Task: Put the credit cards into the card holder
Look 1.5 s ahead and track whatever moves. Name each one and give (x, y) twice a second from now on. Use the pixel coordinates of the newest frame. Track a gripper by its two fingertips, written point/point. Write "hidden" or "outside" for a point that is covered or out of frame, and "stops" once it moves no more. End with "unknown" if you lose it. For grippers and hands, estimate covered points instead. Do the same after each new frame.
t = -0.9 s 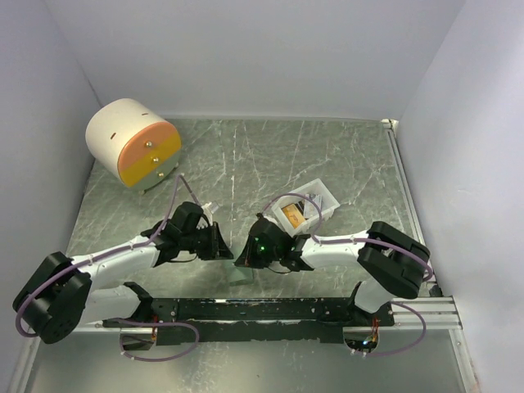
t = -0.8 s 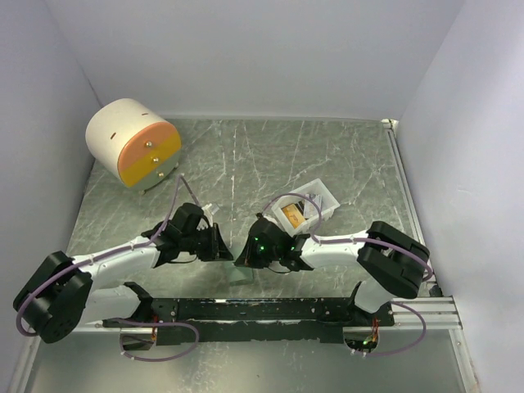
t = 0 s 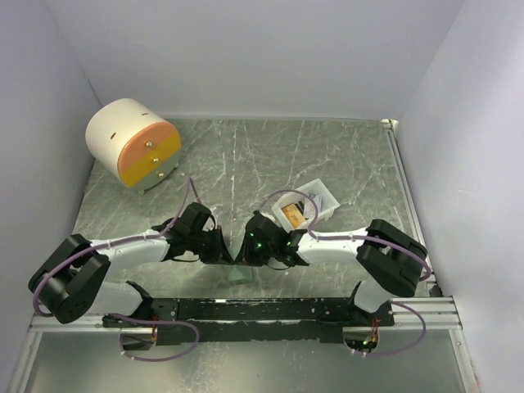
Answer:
robot's left gripper: (233, 262)/(233, 262) (227, 233)/(232, 232) (201, 207)/(222, 210) (190, 212)/(210, 217)
robot's right gripper: (235, 261)/(239, 261) (235, 237)/(249, 237) (253, 212)/(281, 212) (265, 206)/(294, 207)

